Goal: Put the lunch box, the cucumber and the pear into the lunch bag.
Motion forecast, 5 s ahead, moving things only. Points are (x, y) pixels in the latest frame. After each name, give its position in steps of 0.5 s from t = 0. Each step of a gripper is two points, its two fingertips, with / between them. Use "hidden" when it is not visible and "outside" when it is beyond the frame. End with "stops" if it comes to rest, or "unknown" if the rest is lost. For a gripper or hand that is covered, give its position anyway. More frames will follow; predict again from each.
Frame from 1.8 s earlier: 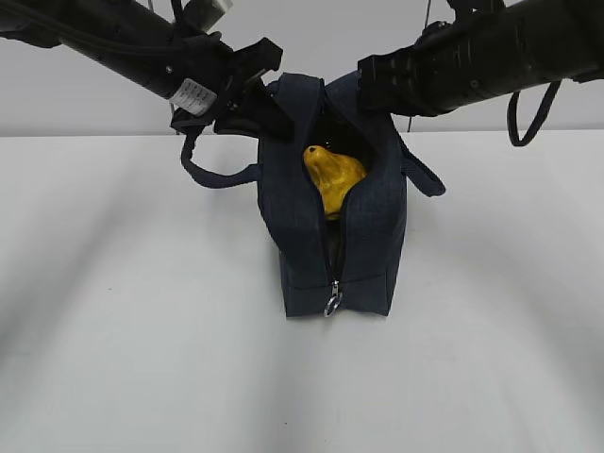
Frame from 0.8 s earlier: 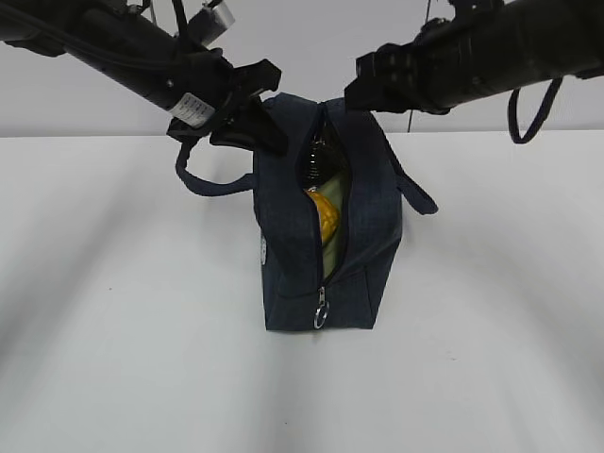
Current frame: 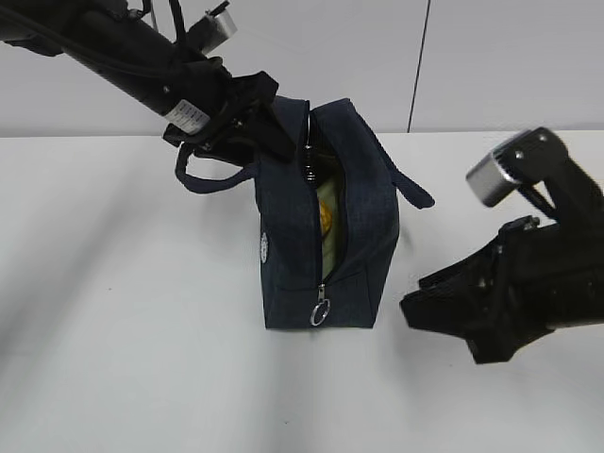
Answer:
robot's left gripper: (271, 164)/(295, 156) (257, 159)/(282, 153) (228, 148)/(254, 143) (211, 111)/(238, 106) (205, 112)/(232, 109) (205, 113)/(232, 109) (205, 114)/(231, 110) (203, 116)/(230, 112) (203, 117)/(229, 113) stops
robot's right gripper: (408, 316)/(422, 296) (363, 363)/(381, 325) (333, 359)/(353, 317) (316, 355)/(333, 315) (301, 348)/(319, 309) (305, 339)/(317, 313) (305, 340)/(318, 312) (296, 342)/(311, 309) (306, 333)/(315, 316) (310, 320)/(311, 318) (330, 322)/(330, 322)

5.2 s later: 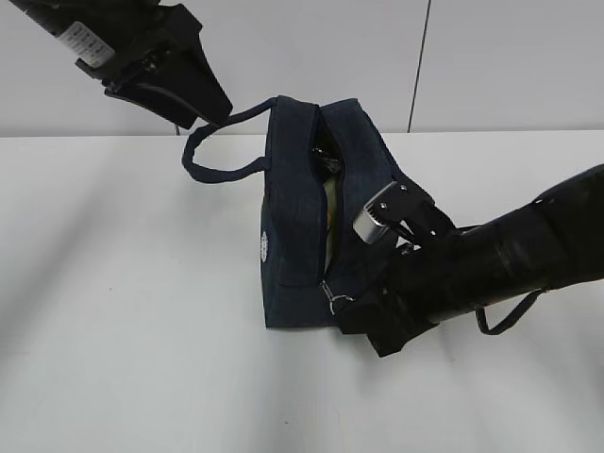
navy zippered lunch bag: (327, 212) (325, 209) (324, 204) (323, 194) (322, 187) (320, 190) (320, 191) (321, 192) (324, 194) (327, 198) (327, 198)
robot's left gripper: (202, 121)/(228, 118) (198, 110)/(224, 107) (188, 87)/(215, 82) (190, 94)/(217, 88) (226, 133)/(254, 115) (264, 152)/(287, 134) (284, 155)/(289, 151) (287, 154)/(287, 154) (286, 158)/(287, 158) (282, 196)/(314, 167) (297, 176)/(314, 164)
robot's right gripper: (337, 325)/(337, 325) (335, 264)/(335, 264) (318, 194)/(318, 194) (318, 126)/(318, 126) (315, 106)/(315, 106) (312, 113)/(312, 113) (312, 113)/(312, 113) (327, 96)/(327, 96) (315, 93)/(315, 93) (325, 95)/(325, 95) (325, 98)/(325, 98)

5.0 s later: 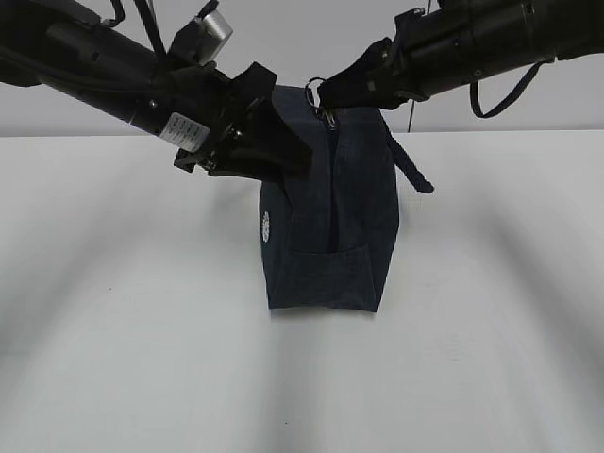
navy zippered lunch bag: (327, 198) (327, 202) (324, 214) (321, 224) (314, 225) (311, 226) (311, 227) (310, 229) (308, 230) (304, 230) (303, 229)
robot's left gripper: (297, 176)/(314, 164) (300, 178)/(300, 177) (299, 200)/(300, 199) (298, 206)/(299, 205) (233, 161)/(266, 128) (224, 27)/outside (246, 92)/(272, 71) (275, 125)/(300, 107) (292, 120)/(294, 119) (294, 111)/(295, 110) (283, 114)/(290, 110)
robot's right gripper: (325, 98)/(325, 98) (317, 88)/(317, 88) (315, 84)/(315, 84) (319, 108)/(319, 108) (320, 113)/(320, 113) (320, 115)/(320, 115) (320, 115)/(320, 115) (320, 116)/(320, 116) (321, 116)/(321, 116) (340, 140)/(340, 140) (339, 131)/(343, 129)

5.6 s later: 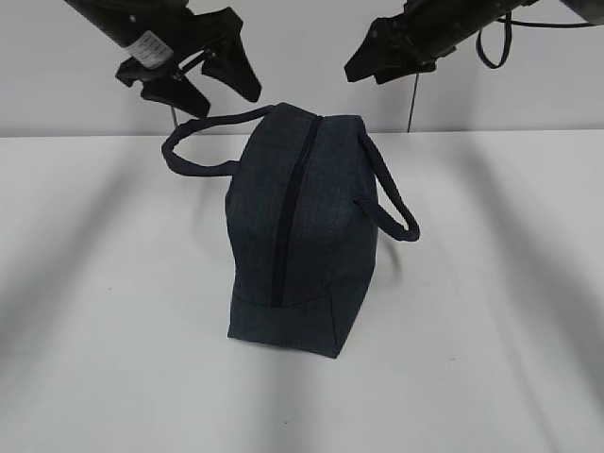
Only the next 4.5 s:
robot's left gripper: (215, 111)/(253, 97) (131, 71)/(179, 66) (24, 124)/(82, 125) outside outside stops
robot's right gripper: (352, 77)/(375, 77) (411, 46)/(441, 49) (464, 107)/(499, 110) (600, 226)/outside outside stops

